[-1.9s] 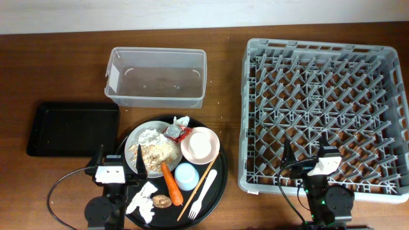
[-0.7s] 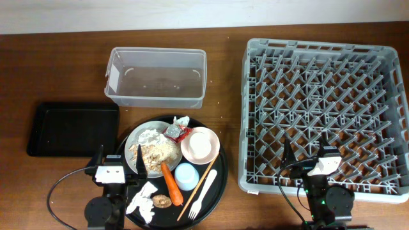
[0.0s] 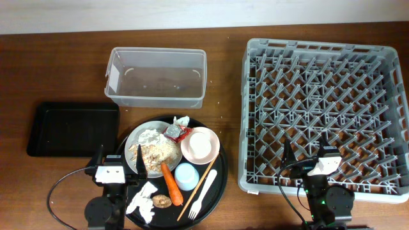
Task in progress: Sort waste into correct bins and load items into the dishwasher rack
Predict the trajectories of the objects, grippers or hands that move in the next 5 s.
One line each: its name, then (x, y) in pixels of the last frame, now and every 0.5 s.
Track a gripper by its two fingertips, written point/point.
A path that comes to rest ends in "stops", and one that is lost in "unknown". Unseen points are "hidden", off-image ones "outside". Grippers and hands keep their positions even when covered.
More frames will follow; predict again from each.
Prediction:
crumpled white tissue: (151, 137) (151, 137) (151, 137) (151, 137) (151, 137) hidden hidden hidden (154, 119) (155, 87) (171, 85)
robot's left gripper: (103, 146)/(138, 146) (103, 151)/(138, 151) (109, 144)/(144, 146) (126, 128)/(154, 130) (145, 147)/(164, 149) (154, 142)/(154, 142) (143, 122)/(150, 123) (154, 143)/(154, 143) (148, 129)/(148, 129) (149, 104)/(149, 104) (147, 79)/(173, 82)

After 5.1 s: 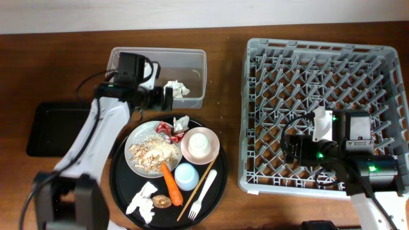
red foil wrapper: (172, 130) (174, 132) (175, 132) (175, 134) hidden hidden (152, 88) stops
twisted white napkin: (142, 202) (142, 202) (142, 202) (142, 202) (142, 202) (142, 202) (142, 202) (142, 204) (143, 193) (144, 162) (162, 90)
robot's left gripper: (143, 97)/(172, 99) (161, 135)/(188, 125) (167, 128)/(182, 122) (175, 130)/(175, 130) (162, 74)/(162, 74) (148, 93)/(173, 91) (129, 176)/(159, 173) (134, 203)/(159, 191) (142, 202)/(148, 199) (142, 181)/(142, 181) (155, 77)/(155, 77)

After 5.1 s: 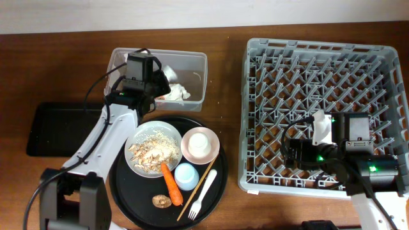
twisted white napkin: (166, 74) (164, 86) stops
white cup: (199, 144) (199, 144) (199, 144) (199, 144) (199, 144) (230, 111) (311, 132) (392, 160) hidden hidden (390, 163)
robot's left gripper: (154, 81)/(163, 77) (128, 159)/(161, 149) (81, 169)/(109, 145) stops
robot's right gripper: (281, 149)/(314, 150) (280, 154)/(312, 155) (215, 146)/(244, 132) (181, 146)/(209, 131) (191, 147)/(208, 138) (221, 105)/(239, 101) (376, 122)/(393, 135) (397, 147)/outside (386, 143)/(404, 165) (286, 125)/(313, 127) (178, 182)/(197, 164)

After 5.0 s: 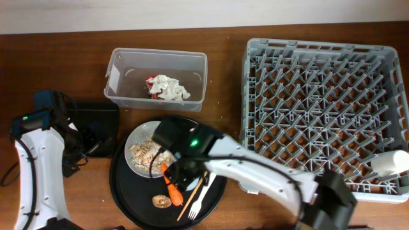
light blue cup: (187, 176) (190, 177) (304, 98) (342, 110) (380, 122) (387, 125) (387, 127) (386, 128) (386, 128) (386, 128) hidden
pink bowl: hidden (200, 146) (200, 146) (200, 146) (200, 146) (200, 146) (200, 146) (200, 146) (212, 136) (258, 93) hidden
robot's right gripper: (178, 182)/(197, 164) (181, 177)/(191, 168) (313, 98)/(332, 102) (398, 115)/outside (397, 109)/outside (379, 100)/(404, 122) (234, 129)/(261, 120) (205, 144)/(225, 136) (216, 140)/(217, 140) (319, 79)/(319, 79) outside

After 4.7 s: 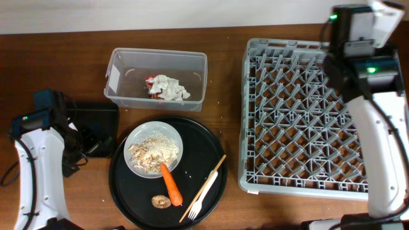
pink bowl: hidden (398, 72) (381, 72) hidden (359, 79) hidden hidden hidden hidden hidden hidden
orange carrot: (171, 185) (171, 185) (171, 185) (171, 185) (171, 185) (171, 185) (171, 185) (171, 186) (170, 189) (148, 166) (88, 143)
robot's left gripper: (81, 168)/(108, 144) (81, 168)/(108, 144) (81, 168)/(108, 144) (81, 168)/(107, 144) (80, 168)/(108, 144) (123, 162)/(155, 151) (161, 192)/(190, 181) (166, 191)/(184, 183) (168, 188)/(173, 186) (159, 170)/(165, 168) (59, 131)/(63, 125)
robot's right gripper: (380, 45)/(381, 45) outside (395, 71)/(395, 71) (355, 97)/(364, 97) (289, 106)/(319, 109) (267, 115)/(300, 117) (284, 117)/(318, 121) (285, 120)/(318, 123) (285, 120)/(318, 123) stops

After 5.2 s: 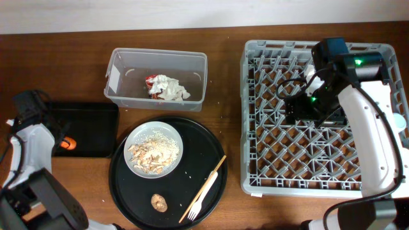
brown walnut-like food scrap: (158, 203) (158, 203) (159, 203) (160, 204) (162, 204) hidden hidden (74, 127) stops
robot's left gripper: (54, 140)/(57, 134) (59, 147)/(76, 123) (135, 195)/(167, 185) (149, 212)/(175, 205) (156, 206)/(169, 203) (152, 168)/(162, 166) (83, 118)/(89, 112) (58, 133)/(79, 109) (150, 128)/(181, 125) (181, 140)/(204, 138) (179, 152)/(194, 151)

